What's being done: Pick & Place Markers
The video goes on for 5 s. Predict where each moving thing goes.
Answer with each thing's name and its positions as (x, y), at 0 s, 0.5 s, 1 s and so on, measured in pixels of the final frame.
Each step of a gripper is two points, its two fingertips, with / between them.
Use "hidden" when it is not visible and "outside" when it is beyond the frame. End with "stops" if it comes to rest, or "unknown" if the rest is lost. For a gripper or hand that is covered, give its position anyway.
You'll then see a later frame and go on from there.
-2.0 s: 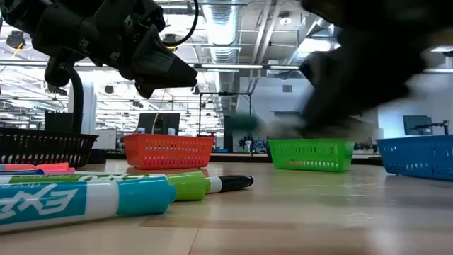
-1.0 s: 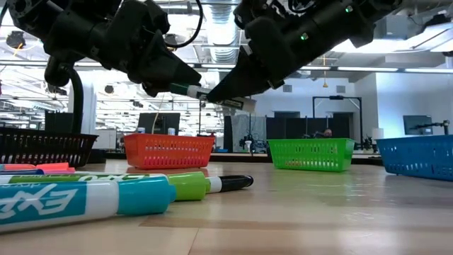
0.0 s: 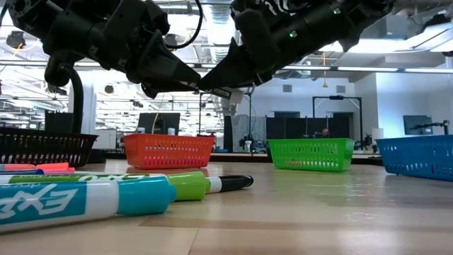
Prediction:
dark green Expo marker: (204, 86) (204, 86) (174, 74) (144, 62) (78, 76) (56, 100) (43, 115) hidden hidden hidden hidden
black-capped marker: (188, 184) (188, 184) (188, 184) (188, 184) (188, 184) (188, 184) (188, 184) (188, 184) (188, 184) (187, 183) (208, 165)
robot's left gripper: (199, 87)/(199, 80) (199, 85)/(199, 82) (198, 87)/(198, 84) (156, 54)/(154, 49) (81, 75)/(78, 69) (53, 105)/(52, 103) (43, 131)/(40, 133) (62, 107)/(60, 101) (142, 52)/(140, 40) (135, 103)/(133, 97) (144, 101)/(143, 94)
robot's right gripper: (199, 86)/(201, 87) (198, 86)/(202, 88) (206, 102)/(212, 104) (217, 117)/(222, 118) (217, 117)/(223, 119) (219, 120)/(224, 121) (218, 119)/(224, 121) (226, 110)/(221, 121) (251, 174)/(223, 168) (225, 176)/(213, 166) (227, 182)/(218, 176)

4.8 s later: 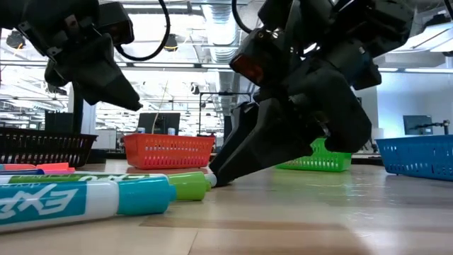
black-capped marker: (185, 182) (241, 139) (249, 135) (278, 136) (307, 138) hidden hidden hidden hidden hidden hidden
thin green-capped marker: (127, 176) (127, 176) (127, 176) (127, 176) (127, 176) (127, 176) (127, 176) (127, 176) (127, 176) (127, 176) (237, 101)
robot's left gripper: (139, 108)/(138, 101) (154, 97)/(155, 91) (155, 95)/(158, 90) (155, 95)/(158, 90) (156, 94)/(158, 89) (156, 94)/(159, 89) (156, 94)/(159, 88) (156, 94)/(159, 89) (155, 96)/(158, 91) (155, 97)/(157, 92) (148, 107)/(150, 103)
robot's right gripper: (222, 177)/(213, 171) (234, 190)/(227, 185) (230, 179)/(226, 178) (279, 115)/(279, 114) (322, 148)/(322, 146) (317, 144)/(319, 139) (278, 118)/(280, 120) (198, 103)/(195, 105) (156, 187)/(157, 182) (159, 205)/(160, 202) (253, 100)/(252, 100)

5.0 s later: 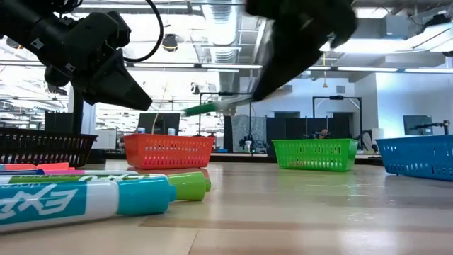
thin green-capped marker: (237, 101) (406, 101) (444, 120) hidden hidden hidden hidden hidden hidden hidden hidden
pink-capped marker: (91, 174) (91, 174) (91, 174) (91, 174) (91, 174) (91, 174) (91, 174) (91, 174) (93, 174) (116, 165) (177, 128)
robot's left gripper: (148, 107)/(150, 103) (149, 106)/(151, 102) (150, 105)/(152, 101) (150, 105)/(152, 101) (151, 103)/(153, 98) (150, 72)/(148, 60) (135, 93)/(130, 82) (101, 144)/(95, 138) (83, 185)/(77, 184) (107, 176)/(106, 176) (178, 130)/(177, 129)
robot's right gripper: (253, 100)/(252, 100) (415, 96)/(416, 95) outside (449, 124)/(452, 121) (412, 111)/(415, 110) (327, 76)/(328, 80) (310, 70)/(311, 74) (295, 103)/(296, 105) (260, 129)/(262, 130) (228, 128)/(230, 131) (215, 100)/(214, 108)

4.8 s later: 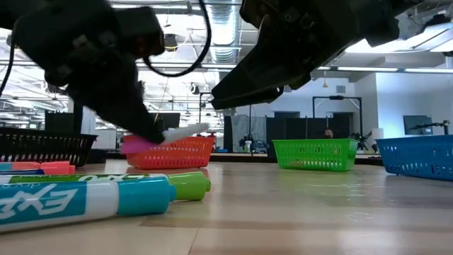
pink-capped marker: (165, 137) (195, 113) (204, 108) (205, 106) (214, 112) (273, 101) (320, 122) (314, 135) hidden hidden hidden
robot's left gripper: (160, 143)/(160, 142) (188, 119)/(188, 118) (200, 114)/(200, 112) (204, 111)/(203, 109) (206, 110)/(206, 105) (206, 109)/(206, 105) (209, 108)/(209, 103) (213, 110)/(214, 106) (213, 110)/(214, 106) (212, 110)/(213, 106) (138, 99)/(131, 86)
robot's right gripper: (215, 97)/(214, 106) (215, 101)/(214, 107) (213, 103)/(213, 106) (214, 104)/(213, 106) (218, 111)/(218, 113) (274, 88)/(274, 88) (322, 130)/(323, 129) (313, 134)/(314, 133) (312, 135)/(315, 133) (301, 129)/(304, 128) (299, 128)/(302, 127)

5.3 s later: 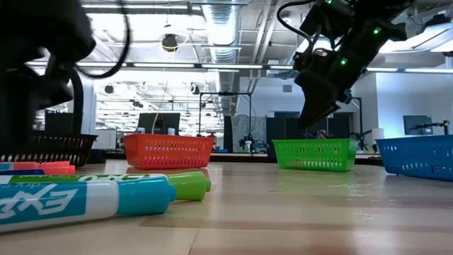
purple-capped marker: hidden hidden hidden (147, 42) (184, 44) (196, 51) (196, 53) (208, 63) (247, 79) (312, 101) hidden
robot's left gripper: (27, 148)/(4, 142) outside outside (167, 30)/(166, 29) (206, 34)/(207, 32) (210, 40)/(211, 39) (209, 43)/(210, 41) (207, 46)/(209, 42) (207, 47)/(210, 39) (207, 45)/(211, 37) (208, 44)/(211, 36)
robot's right gripper: (298, 128)/(302, 128) (298, 129)/(302, 129) (280, 117)/(283, 119) (231, 79)/(232, 85) (184, 54)/(188, 63) (180, 59)/(182, 65) (181, 63)/(182, 66) (184, 75)/(186, 77) (241, 92)/(242, 93) (312, 128)/(314, 127) (317, 152)/(320, 148)

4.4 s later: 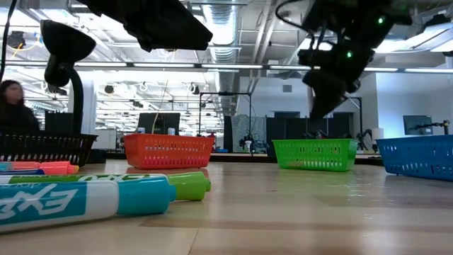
lime green Expo marker: (96, 188) (96, 188) (96, 188) (96, 188) (96, 188) (96, 188) (96, 188) (96, 188) (96, 188) (101, 185) (228, 110)
teal Expo marker: (74, 202) (74, 202) (74, 202) (74, 202) (74, 202) (74, 202) (74, 202) (74, 202) (71, 201) (185, 230) (440, 212)
robot's left gripper: (207, 45)/(211, 38) (207, 44)/(211, 36) (208, 42)/(212, 34) (209, 41)/(213, 32) (215, 34)/(221, 24) (216, 35)/(222, 24) (216, 35)/(222, 24) (216, 35)/(222, 24) (216, 36)/(222, 24) (216, 35)/(221, 24) (219, 38)/(223, 27)
robot's right gripper: (310, 122)/(312, 121) (317, 149)/(319, 146) (304, 137)/(310, 131) (280, 109)/(284, 110) (234, 87)/(221, 94) (199, 144)/(189, 145) (203, 148)/(183, 152) (208, 155)/(185, 156) (184, 223)/(162, 214) (176, 200)/(173, 200) (247, 109)/(246, 108)

